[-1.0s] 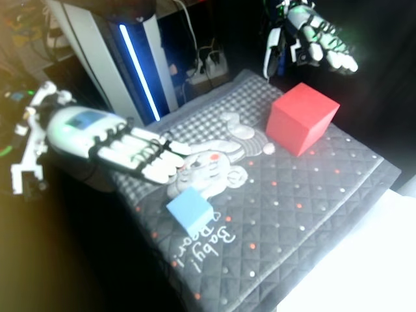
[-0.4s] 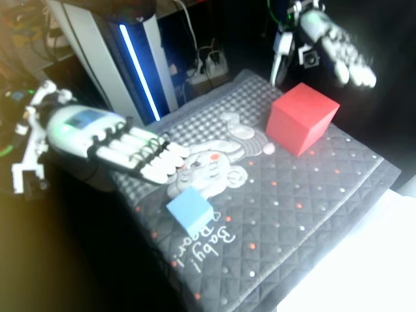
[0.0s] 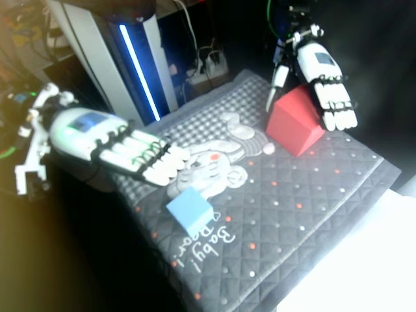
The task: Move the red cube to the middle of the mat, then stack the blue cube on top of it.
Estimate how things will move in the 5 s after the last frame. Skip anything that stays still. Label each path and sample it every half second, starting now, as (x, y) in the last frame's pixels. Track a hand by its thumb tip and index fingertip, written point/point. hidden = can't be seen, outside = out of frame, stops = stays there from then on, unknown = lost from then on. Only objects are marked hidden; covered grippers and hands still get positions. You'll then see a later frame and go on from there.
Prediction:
red cube: (302, 119) (291, 116) (272, 128) (259, 139) (252, 146) (245, 153) stops
light blue cube: (190, 211) (190, 211) (190, 211) (190, 211) (190, 211) (190, 211) (191, 211) (184, 202) (195, 160) (216, 117) (229, 113)
left white robot hand: (142, 146)/(188, 155) (142, 147)/(189, 158) (143, 148)/(190, 159) (143, 155)/(189, 168) (143, 166)/(189, 182) (143, 177)/(188, 196) (161, 191)/(200, 220) (162, 189)/(195, 214) (172, 151)/(204, 154) (193, 113)/(236, 95) (206, 109)/(259, 95)
right white robot hand: (268, 111)/(331, 129) (261, 107)/(311, 127) (247, 106)/(287, 139) (238, 103)/(280, 137) (234, 98)/(285, 123) (229, 93)/(290, 109) (240, 80)/(309, 85) (251, 76)/(327, 76) (258, 78)/(336, 76) (262, 78)/(341, 76) (264, 79)/(344, 79)

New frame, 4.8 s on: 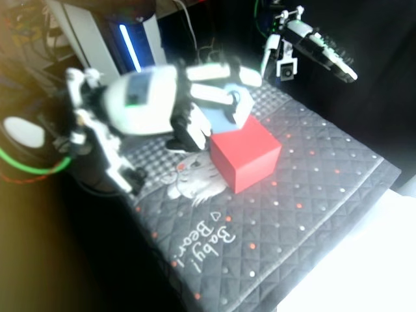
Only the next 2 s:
light blue cube: (225, 108) (235, 120) stops
left white robot hand: (203, 106)/(260, 81) (209, 113)/(257, 116) (205, 120)/(270, 123) (182, 127)/(238, 125) (125, 138)/(190, 140)

